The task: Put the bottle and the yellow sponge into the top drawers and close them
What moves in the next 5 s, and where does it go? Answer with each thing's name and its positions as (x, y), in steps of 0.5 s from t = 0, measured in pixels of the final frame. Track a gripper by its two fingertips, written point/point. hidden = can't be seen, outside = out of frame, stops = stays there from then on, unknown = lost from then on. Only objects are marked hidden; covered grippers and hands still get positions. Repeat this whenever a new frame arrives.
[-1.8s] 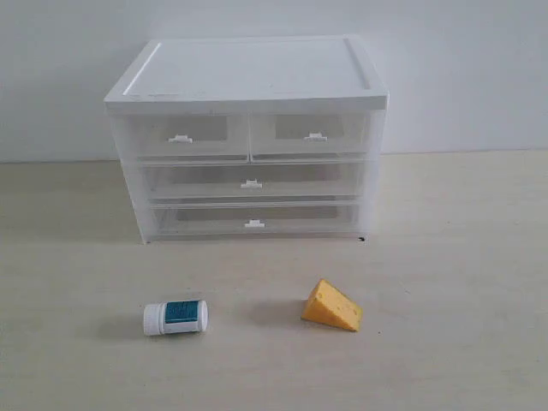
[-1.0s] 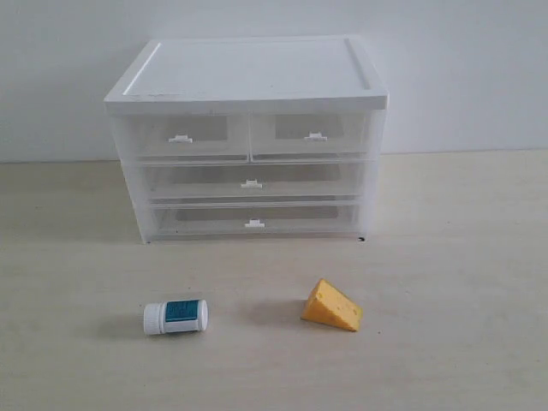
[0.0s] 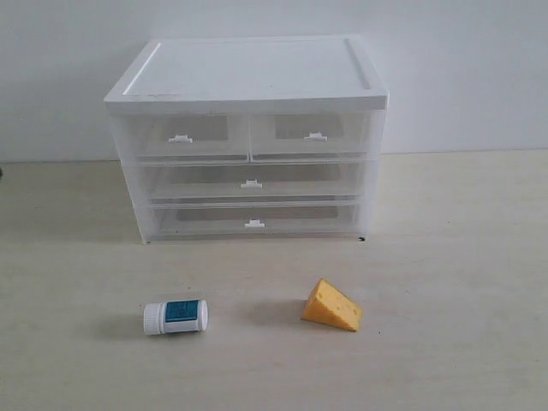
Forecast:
robot's left gripper: outside (94, 219)/(95, 217) (117, 225)/(118, 223) (114, 157)/(115, 155) (167, 178)/(168, 176) (177, 156)/(181, 146) (173, 148)/(184, 120) (181, 159)/(192, 133) stops
robot's right gripper: outside outside outside (514, 79)/(514, 79) (338, 171)/(338, 171) (343, 161)/(343, 161) (319, 164)/(326, 186) (318, 131)/(323, 154) (307, 128)/(310, 150) (308, 139)/(308, 140) (316, 178)/(316, 178)

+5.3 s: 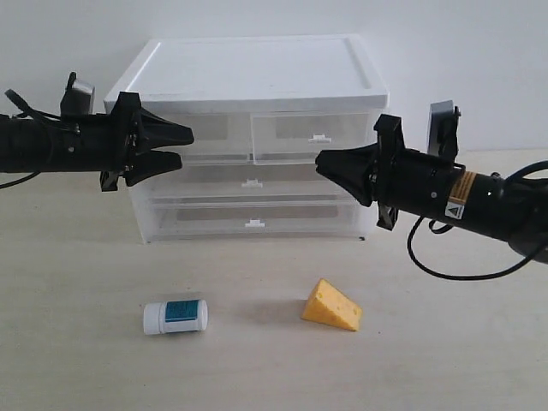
small clear plastic drawer: (312, 134) (310, 133) (308, 131) (308, 131) (310, 137) (313, 147) (316, 157) (320, 168) (320, 172) (322, 176) (324, 178)
robot's right gripper: (317, 159)/(318, 162) (316, 125)/(322, 151) (316, 136)/(316, 140) (315, 139)/(315, 140) (314, 146)/(314, 146) (317, 160)/(318, 160) (324, 176)/(325, 176) (327, 197)/(328, 197) (309, 207)/(322, 227) (321, 288)/(340, 274) (319, 296)/(335, 264)

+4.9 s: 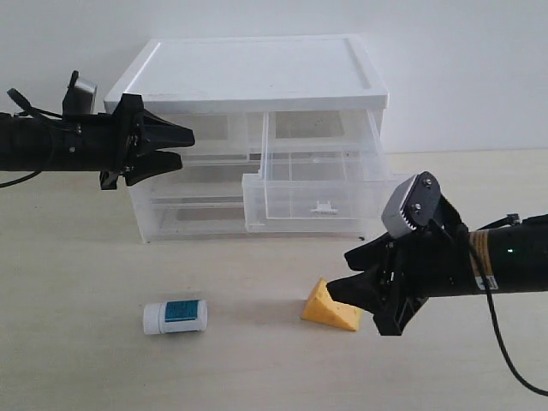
yellow wedge sponge: (331, 307) (331, 307) (331, 307) (320, 310) (275, 264) (303, 132) (342, 142) (329, 196) (335, 197) (321, 171) (319, 166)
small clear plastic drawer: (323, 178) (326, 179) (327, 180) (327, 180) (327, 180) (327, 180) (327, 180) (328, 181) (334, 182) (322, 162) (319, 158)
robot's right gripper: (327, 290)/(343, 260) (320, 293)/(337, 261) (320, 311)/(338, 280) (319, 325)/(329, 303) (277, 326)/(281, 304) (286, 81)/(300, 87) (318, 87)/(348, 106) (273, 135)/(276, 140) (314, 214)/(316, 214) (319, 128)/(321, 129) (289, 169)/(290, 169)

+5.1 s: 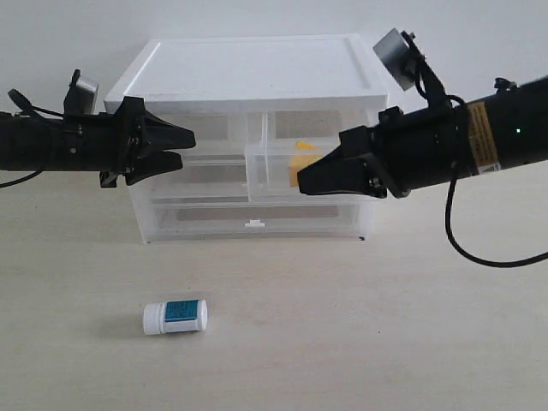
yellow wedge sponge: (319, 166) (314, 138) (313, 132) (311, 127) hidden (311, 126) stops
small clear plastic drawer: (319, 158) (314, 143) (313, 140) (309, 133) stops
robot's left gripper: (181, 161)/(195, 139) (182, 161)/(195, 139) (182, 161)/(195, 139) (182, 161)/(195, 139) (174, 160)/(187, 138) (173, 178)/(177, 161) (172, 172)/(176, 155) (170, 164)/(174, 133) (190, 155)/(195, 124) (195, 148)/(199, 121) (195, 145)/(196, 141)
robot's right gripper: (296, 181)/(298, 182) (307, 55)/(309, 55) (312, 158)/(315, 158) (317, 120)/(320, 120) (281, 127)/(283, 127) (292, 190)/(295, 190) (295, 143)/(338, 144) (289, 144)/(331, 144) (286, 140)/(329, 140) stops

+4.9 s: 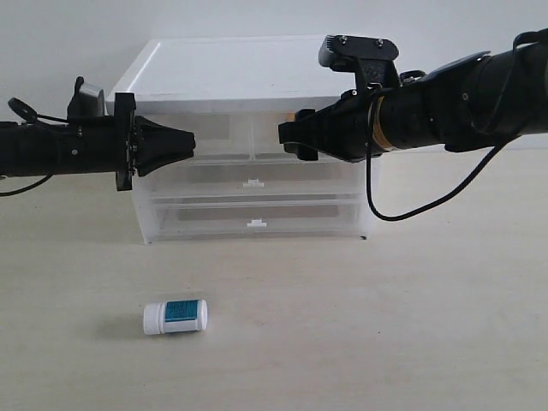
white bottle with teal label: (176, 317) (176, 317) (176, 317) (176, 317) (176, 317) (176, 317) (176, 317) (176, 317) (176, 317) (174, 319) (169, 328)
small clear plastic drawer: (187, 133) (187, 133) (181, 142) (175, 160) (172, 169) (166, 172) stops
robot's left gripper: (195, 145)/(196, 141) (196, 146)/(197, 142) (187, 159)/(188, 154) (182, 191)/(184, 186) (182, 207)/(183, 203) (178, 225)/(188, 199) (145, 241)/(156, 215) (113, 273)/(129, 250) (111, 271)/(128, 249) stops
robot's right gripper: (286, 141)/(329, 140) (287, 141)/(330, 139) (288, 140)/(331, 138) (286, 141)/(329, 139) (284, 141)/(326, 140) (275, 143)/(317, 143) (278, 214)/(317, 215) (230, 325)/(258, 289) (183, 330)/(206, 280) (162, 341)/(187, 295) (165, 344)/(180, 318)

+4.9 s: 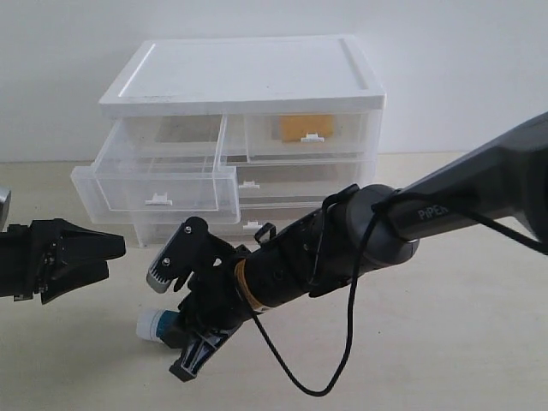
white bottle with teal label: (168, 328) (171, 326) (136, 288) (123, 169) (170, 75) (174, 158) (175, 175) (175, 175) (175, 175) (178, 164) (184, 147)
small clear plastic drawer: (162, 172) (162, 172) (162, 172) (162, 172) (162, 172) (162, 172) (162, 172) (162, 172) (162, 172) (166, 165) (172, 153)
robot's left gripper: (108, 268)/(126, 246) (108, 268)/(126, 246) (108, 269)/(126, 247) (108, 269)/(126, 247) (108, 271)/(126, 248) (108, 271)/(126, 249) (109, 269)/(127, 246) (119, 292)/(133, 272) (128, 267)/(129, 265) (153, 214)/(153, 213) (151, 159)/(152, 158)
robot's right gripper: (165, 341)/(179, 316) (173, 354)/(188, 327) (135, 319)/(156, 295) (117, 211)/(144, 190) (159, 106)/(190, 95) (152, 111)/(198, 97) (238, 91)/(285, 75) (280, 192)/(320, 175) (252, 222)/(253, 222) (221, 216)/(222, 216) (207, 160)/(207, 160)

